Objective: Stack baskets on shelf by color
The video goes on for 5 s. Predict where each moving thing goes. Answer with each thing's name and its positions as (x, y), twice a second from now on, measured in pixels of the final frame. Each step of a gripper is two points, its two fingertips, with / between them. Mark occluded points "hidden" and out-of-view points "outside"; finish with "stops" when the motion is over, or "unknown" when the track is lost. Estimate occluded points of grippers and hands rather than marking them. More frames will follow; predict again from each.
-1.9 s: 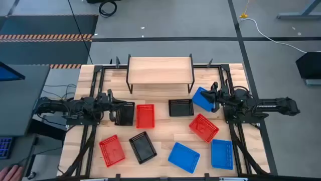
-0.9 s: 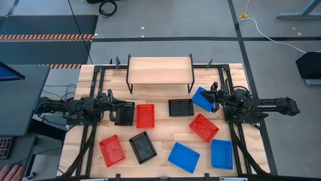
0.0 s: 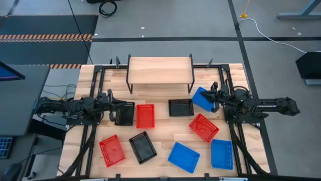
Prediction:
robot's left gripper: (127, 102)/(127, 103) (127, 102)/(127, 103) (127, 102)/(127, 103) (127, 102)/(127, 103) (127, 102)/(127, 103) (127, 102)/(127, 103) (127, 101)/(127, 102) (124, 93)/(124, 94) (120, 75)/(120, 76) (140, 65)/(140, 66) (140, 57)/(140, 58)
robot's right gripper: (200, 92)/(200, 91) (200, 92)/(200, 91) (200, 92)/(200, 91) (200, 92)/(200, 91) (200, 92)/(200, 91) (200, 92)/(200, 91) (200, 92)/(200, 91) (200, 91)/(200, 91) (213, 70)/(213, 70) (192, 60)/(192, 60) (186, 49)/(186, 49)

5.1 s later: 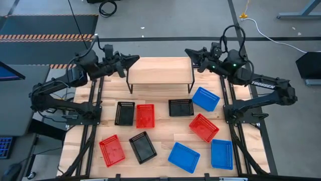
robot's left gripper: (140, 56)/(140, 57) (140, 59)/(141, 59) (131, 75)/(134, 76) (130, 82)/(135, 83) (131, 87)/(135, 90) (135, 90)/(138, 94) (135, 93)/(139, 97) (127, 97)/(131, 101) (119, 109)/(125, 111) (121, 120)/(128, 122) (127, 120)/(133, 122)
robot's right gripper: (185, 50)/(185, 49) (175, 58)/(175, 57) (176, 72)/(177, 70) (184, 87)/(187, 86) (191, 93)/(195, 92) (194, 95)/(198, 95) (205, 98)/(209, 96) (212, 96)/(216, 94) (213, 96)/(216, 94) stops

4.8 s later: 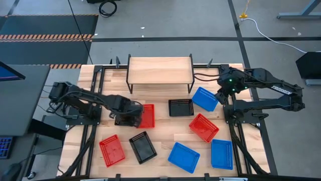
black plastic basket: (125, 114) (125, 114) (126, 113) (133, 110) (137, 95) (137, 75) (138, 70) (139, 68) stops
robot's left gripper: (126, 122)/(132, 124) (128, 119)/(135, 120) (134, 119)/(136, 119) (139, 119)/(139, 119) (147, 82)/(147, 82) (145, 73)/(145, 73) (146, 72)/(148, 71) (146, 70)/(152, 70) (151, 54)/(156, 54) (155, 61)/(160, 63) (149, 60)/(154, 61)

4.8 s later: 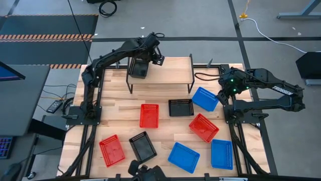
red plastic basket: (149, 116) (149, 116) (149, 116) (149, 116) (149, 116) (149, 116) (150, 116) (151, 115) (151, 114) (163, 103) (160, 72)
robot's left gripper: (151, 59)/(156, 61) (151, 60)/(155, 61) (166, 78)/(169, 82) (169, 107)/(170, 112) (172, 110)/(174, 115) (150, 115)/(154, 119) (154, 116)/(159, 119) (154, 119)/(159, 121) (159, 122)/(159, 122) (172, 107)/(172, 107) (167, 77)/(167, 77)
robot's right gripper: (215, 98)/(218, 95) (215, 98)/(218, 95) (214, 98)/(217, 95) (217, 95)/(221, 94) (219, 99)/(222, 96) (220, 101)/(223, 99) (216, 104)/(219, 102) stops

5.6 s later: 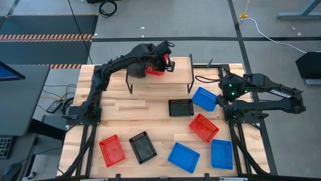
red plastic basket: (157, 63) (159, 65) (161, 67) (162, 69) stops
robot's left gripper: (164, 70)/(164, 70) (167, 70)/(167, 70) (166, 69)/(168, 69) (165, 64)/(170, 64) (125, 49)/(132, 50) (119, 56)/(124, 57) (121, 56)/(125, 57) (127, 58)/(130, 59) (128, 48)/(131, 49) (128, 52)/(131, 54) (123, 61)/(126, 64)
robot's right gripper: (215, 104)/(218, 102) (215, 104)/(218, 102) (215, 104)/(218, 102) (215, 105)/(218, 102) (215, 103)/(218, 102) (214, 103)/(217, 102) (214, 103)/(217, 102) (213, 102)/(216, 101) (190, 88)/(192, 87) (176, 73)/(180, 70) (174, 71)/(178, 69)

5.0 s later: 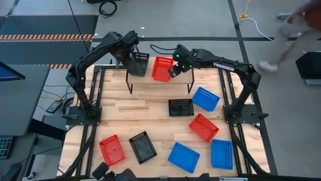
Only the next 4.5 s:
robot's left gripper: (123, 61)/(126, 64) (128, 65)/(131, 67) (132, 71)/(135, 73) (134, 71)/(136, 73) (134, 71)/(134, 74) (135, 71)/(135, 73) (138, 73)/(138, 77) (136, 73)/(136, 79) (140, 63)/(140, 70) (137, 64)/(137, 72)
robot's right gripper: (174, 71)/(178, 69) (173, 65)/(177, 63) (174, 64)/(178, 62) (173, 66)/(177, 64) (177, 71)/(180, 68) (179, 65)/(183, 63) (184, 56)/(188, 55) (191, 50)/(195, 49) (190, 51)/(194, 49) (188, 54)/(192, 52)

